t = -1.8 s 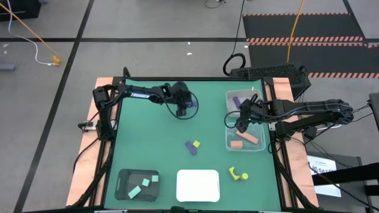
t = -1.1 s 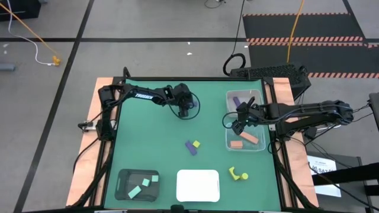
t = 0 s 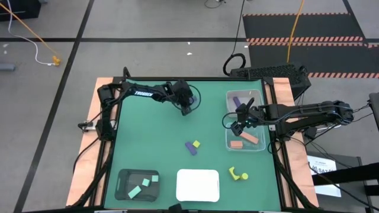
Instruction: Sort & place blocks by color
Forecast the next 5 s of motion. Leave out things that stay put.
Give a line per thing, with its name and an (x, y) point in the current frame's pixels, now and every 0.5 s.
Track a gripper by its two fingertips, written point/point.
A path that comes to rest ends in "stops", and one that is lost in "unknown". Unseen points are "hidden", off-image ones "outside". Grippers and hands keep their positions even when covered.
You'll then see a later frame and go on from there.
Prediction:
robot's left gripper: (189, 101)/(191, 105) (187, 97)/(189, 102) (184, 94)/(187, 99) (184, 95)/(185, 98) (184, 98)/(185, 101) (184, 100)/(185, 100) (184, 97)/(185, 103) (183, 94)/(184, 100) (182, 95)/(183, 101) stops

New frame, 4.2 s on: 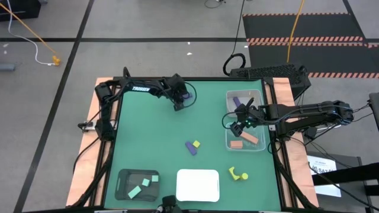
purple block: (187, 96) (189, 95) (191, 94) (194, 91) (199, 85) (204, 81) (203, 83) (201, 83) (199, 84) (198, 87) (198, 88)
robot's left gripper: (182, 95)/(183, 101) (182, 96)/(183, 99) (183, 97)/(184, 100) (192, 90)/(194, 93) (203, 87)/(205, 90) (200, 83)/(203, 86) (199, 86)/(201, 89) (198, 86)/(200, 88) (196, 87)/(199, 89) (195, 90)/(198, 92) (195, 90)/(200, 95)
robot's right gripper: (230, 126)/(237, 118) (228, 125)/(236, 118) (228, 125)/(236, 118) (228, 125)/(236, 118) (222, 122)/(229, 115) (215, 116)/(221, 110) (215, 98)/(221, 94) (215, 81)/(218, 82) (203, 80)/(207, 81) (197, 83)/(200, 84) (197, 86)/(198, 86)

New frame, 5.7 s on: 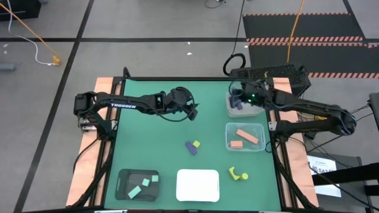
purple block: (235, 93) (244, 101) stops
purple block: (191, 148) (191, 148) (191, 148) (191, 148) (191, 148) (192, 143) (195, 119) (199, 99) (204, 87) (205, 82) (207, 83)
robot's left gripper: (192, 99)/(198, 104) (193, 115)/(195, 122) (191, 136)/(187, 143) (191, 142)/(187, 149) (190, 143)/(186, 149) (183, 144)/(182, 147) (191, 122)/(190, 126) (193, 98)/(194, 102) (200, 89)/(203, 92) (201, 83)/(204, 86) (203, 86)/(206, 89)
robot's right gripper: (232, 91)/(233, 91) (244, 99)/(247, 97) (240, 101)/(248, 96) (233, 106)/(241, 101) (232, 106)/(240, 102) (231, 106)/(239, 101) (224, 97)/(231, 93) (222, 92)/(228, 89) (221, 91)/(228, 87) (217, 85)/(220, 80) (204, 85)/(207, 81)

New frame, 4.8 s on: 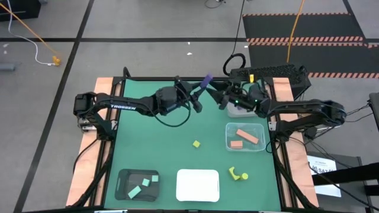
purple block: (206, 81) (208, 86) (208, 88) (226, 88) (238, 97) (247, 107) (251, 110) (251, 110) hidden hidden hidden
robot's left gripper: (202, 83)/(205, 86) (204, 89)/(207, 92) (203, 89)/(208, 95) (202, 91)/(207, 97) (201, 96)/(205, 101) (198, 108)/(201, 113) (195, 124)/(195, 130) (198, 134)/(197, 140) (198, 140)/(197, 146) (199, 139)/(196, 149) (199, 141)/(196, 149)
robot's right gripper: (207, 87)/(209, 82) (203, 85)/(205, 81) (203, 85)/(204, 85) (219, 84)/(220, 84) (239, 94)/(241, 93) (238, 94)/(244, 92) (232, 96)/(240, 93) (228, 99)/(235, 95) (226, 106)/(233, 103) (223, 111)/(228, 108) (220, 112)/(224, 109)

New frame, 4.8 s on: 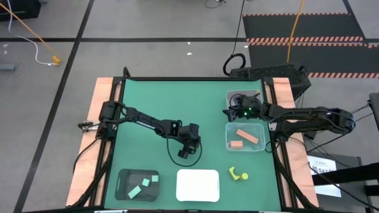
yellow cube: hidden hidden (203, 125) (205, 107) (205, 115) (205, 116) (207, 114) (209, 112) (212, 132) (209, 160) (205, 171)
robot's left gripper: (199, 141)/(196, 149) (198, 142)/(197, 147) (203, 122)/(204, 127) (205, 103)/(208, 108) (206, 112)/(208, 118) (205, 113)/(206, 119) (204, 113)/(206, 119) (202, 111)/(206, 120) (195, 104)/(201, 112) (188, 99)/(196, 102) (188, 111)/(195, 114)
robot's right gripper: (222, 110)/(227, 107) (217, 112)/(221, 109) (218, 109)/(219, 105) (224, 112)/(221, 108) (214, 116)/(211, 111) (203, 118)/(202, 113) (200, 116)/(200, 115) (203, 112)/(204, 112) (209, 134)/(209, 133) (208, 163)/(207, 162) (197, 179)/(197, 178)

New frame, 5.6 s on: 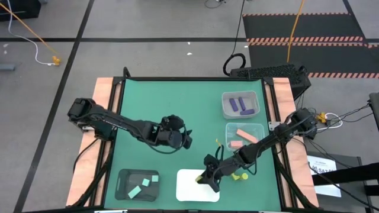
yellow cylinder: (244, 176) hidden hidden hidden hidden (244, 176) hidden (239, 172) (219, 145) (211, 154) (203, 162)
robot's right gripper: (197, 183)/(197, 181) (201, 192)/(201, 187) (229, 191)/(229, 186) (239, 175)/(240, 171) (242, 179)/(244, 169) (244, 182)/(243, 171) (241, 181)/(241, 176) (239, 177)/(239, 173) (218, 147)/(219, 142) (209, 147)/(209, 142) (201, 163)/(201, 159)

